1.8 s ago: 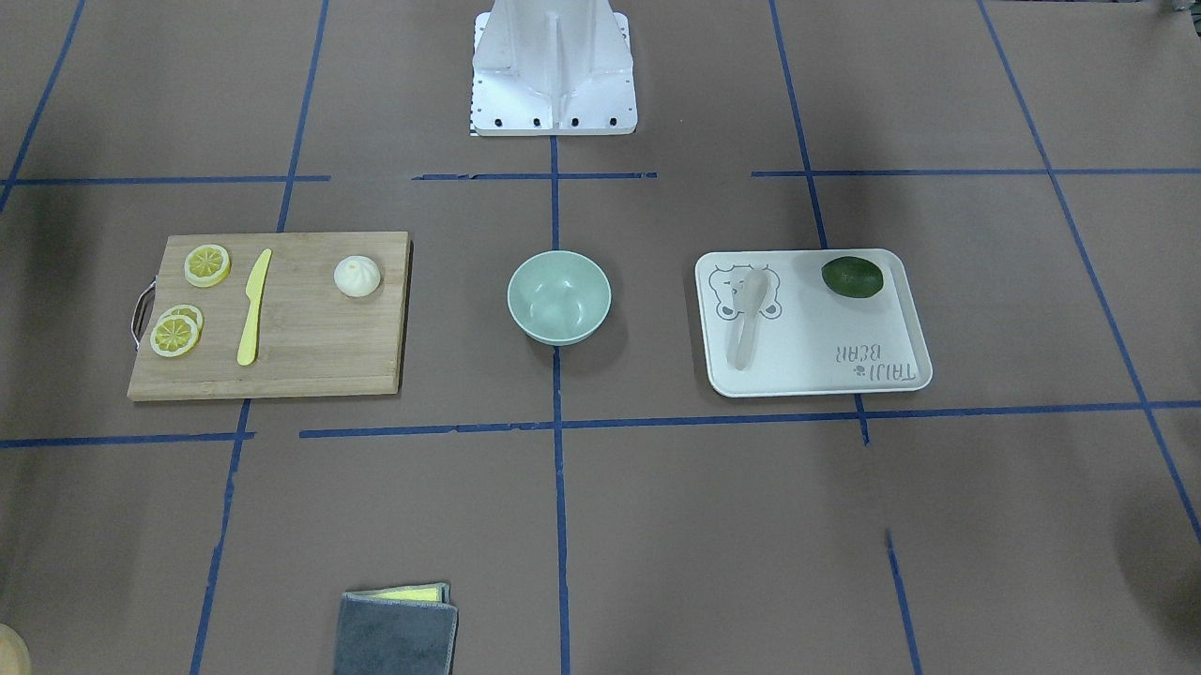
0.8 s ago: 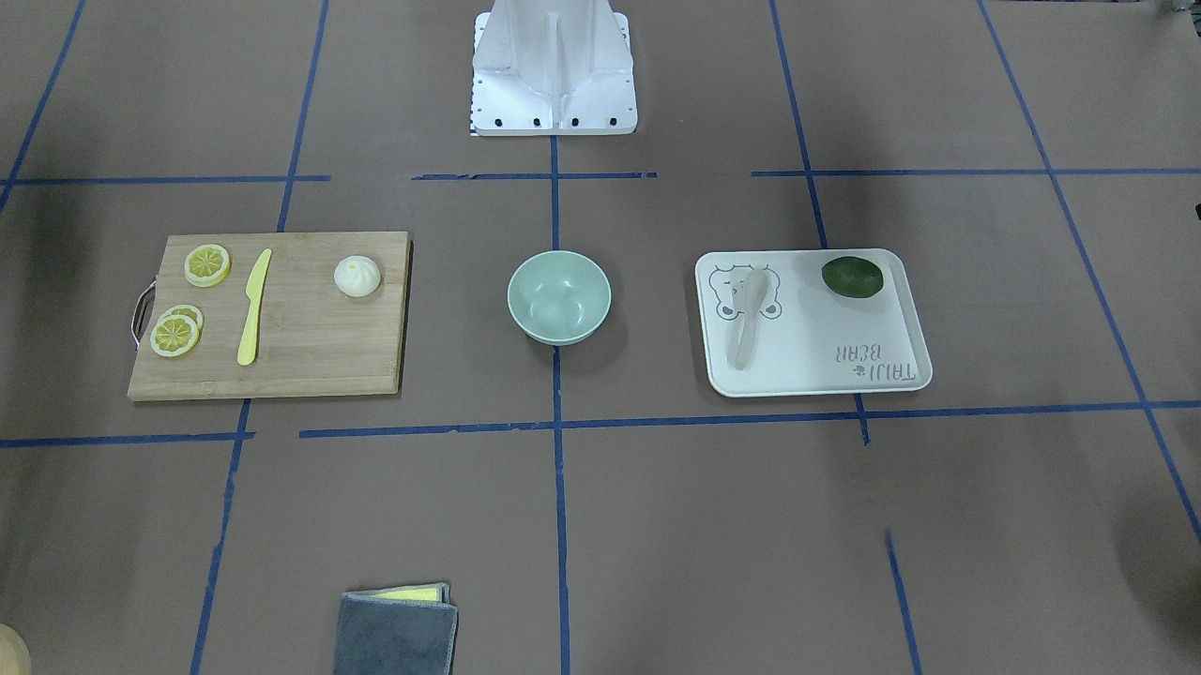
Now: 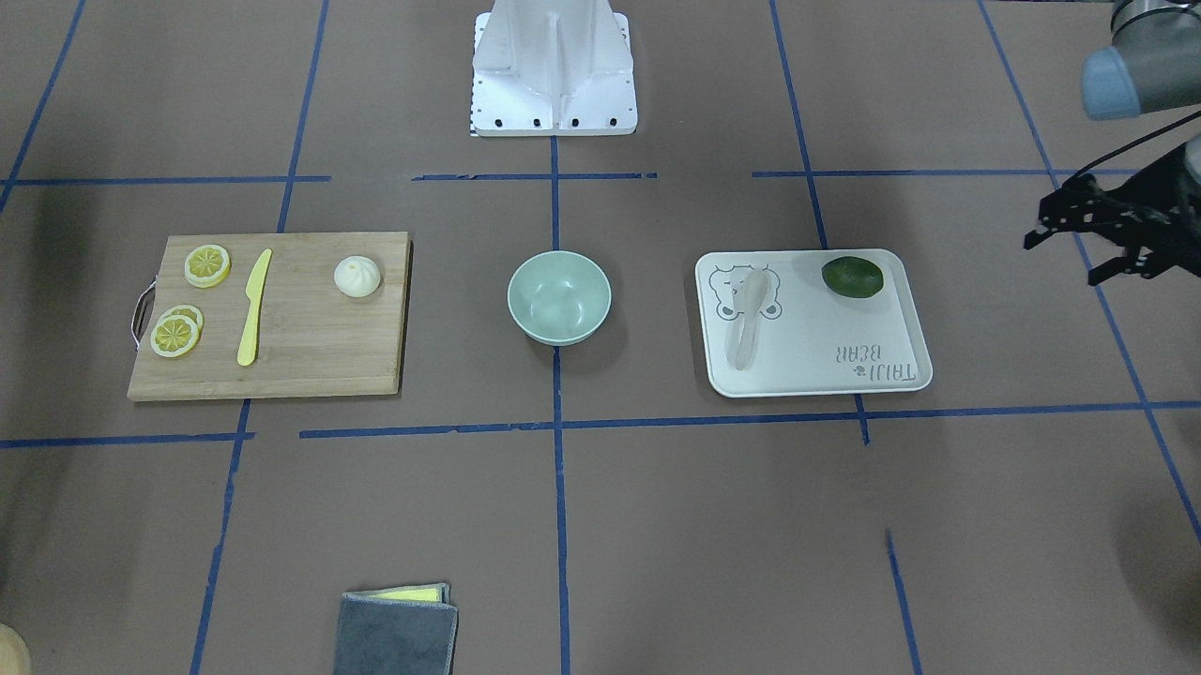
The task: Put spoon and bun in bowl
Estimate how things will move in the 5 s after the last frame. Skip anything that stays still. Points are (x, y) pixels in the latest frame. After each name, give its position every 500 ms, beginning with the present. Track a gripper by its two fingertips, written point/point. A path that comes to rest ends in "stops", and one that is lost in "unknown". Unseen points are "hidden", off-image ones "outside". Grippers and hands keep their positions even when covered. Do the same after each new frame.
white spoon: (751, 315) (751, 315) (751, 315) (751, 315) (751, 315) (749, 313) (733, 306) (669, 309) (606, 312) (550, 315) (551, 317)
robot's left gripper: (1080, 280)/(1020, 247) (849, 326)/(790, 295) (788, 344)/(729, 318) (787, 354)/(729, 332) (770, 349)/(728, 332) (753, 344)/(742, 340) (737, 325)/(725, 320) (670, 310)/(658, 305) (568, 309)/(556, 304) (550, 331)/(537, 325) (579, 346)/(528, 322)
robot's right gripper: outside outside outside outside outside outside outside (47, 314)/outside (119, 305)/(56, 334) (212, 279)/(155, 301) (312, 269)/(256, 285)

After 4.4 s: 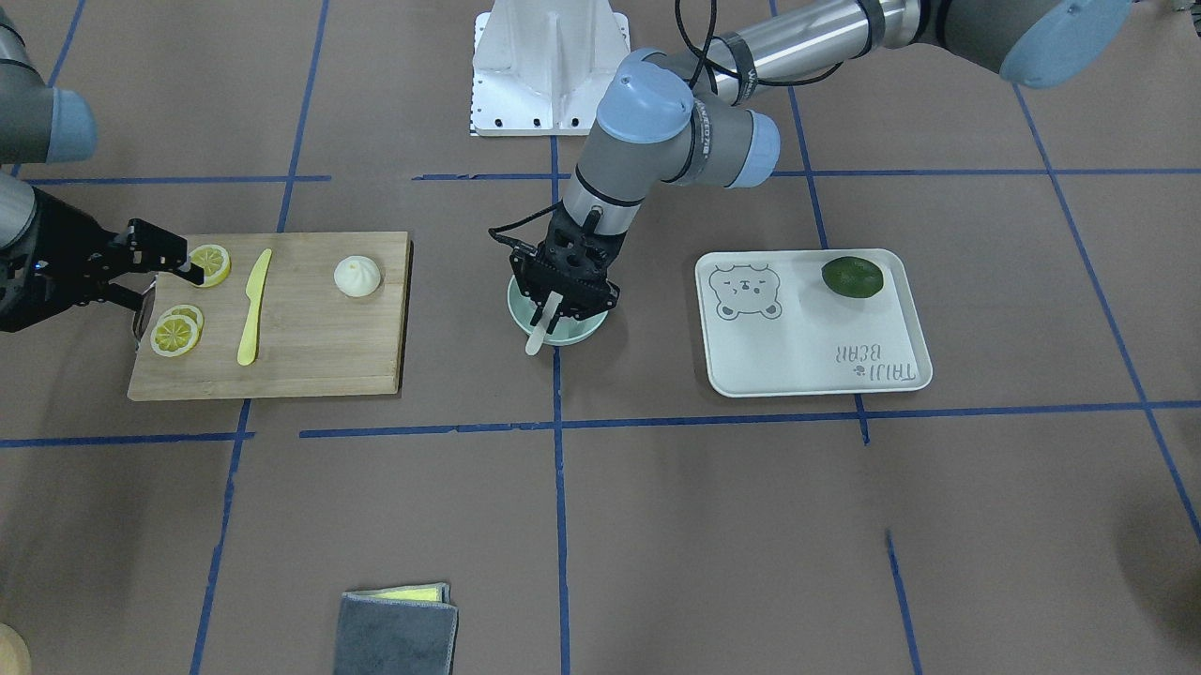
round white bun: (357, 276) (357, 276) (357, 276) (357, 276) (357, 276) (357, 276) (356, 276) (353, 276) (387, 275) (458, 273) (529, 272)
robot's left gripper: (549, 329)/(537, 324) (574, 345)/(528, 324) (615, 356)/(547, 325) (632, 358)/(564, 328) (633, 357)/(565, 327) (647, 358)/(580, 328) (661, 359)/(594, 328) (687, 368)/(618, 336) (768, 372)/(697, 337) (878, 352)/(804, 321) (1006, 345)/(922, 318)
robot's right gripper: (200, 281)/(142, 305) (302, 270)/(246, 286) (372, 245)/(314, 256) (384, 238)/(322, 243) (381, 242)/(322, 244) (378, 250)/(320, 251) (374, 258)/(326, 259) (356, 262)/(347, 262) (361, 256)/(357, 257) (447, 249)/(444, 249) (528, 257)/(525, 257)

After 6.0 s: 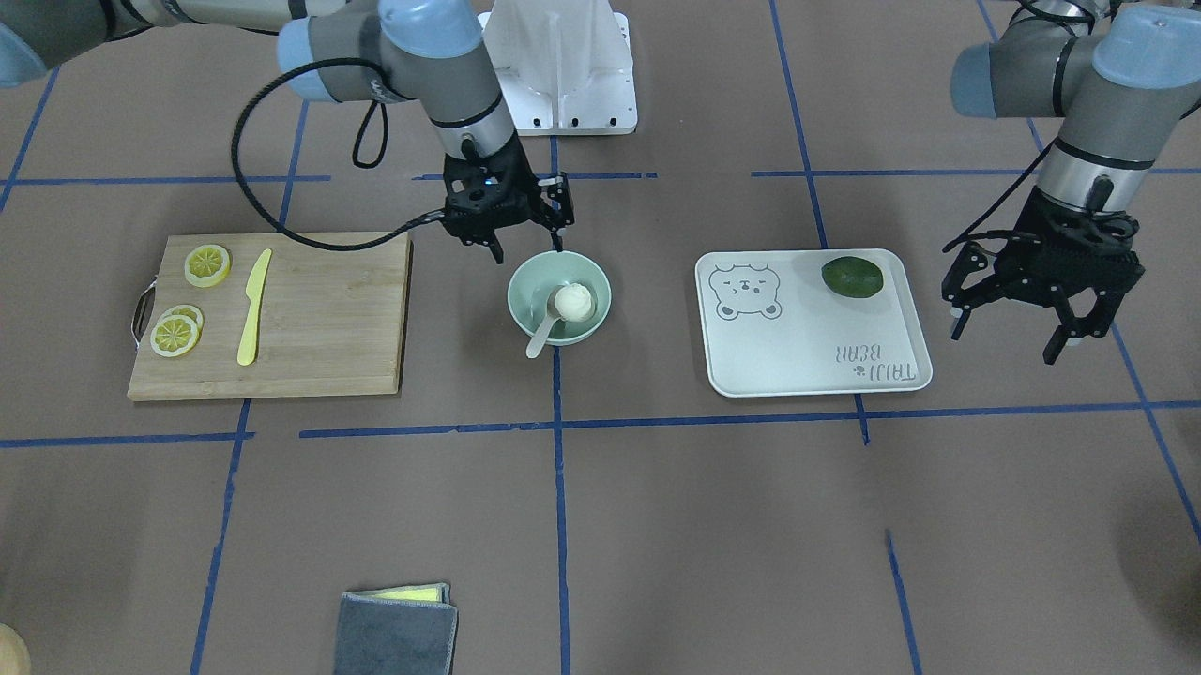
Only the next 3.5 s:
robot's left gripper: (1045, 360)/(959, 337) (1190, 371)/(1097, 345) outside/(1184, 276) outside/(1186, 245) outside/(1187, 234) outside/(1180, 210) outside/(1184, 224) outside/(1183, 213)
robot's right gripper: (554, 254)/(504, 263) (343, 302)/(269, 314) (60, 340)/outside outside outside outside outside outside

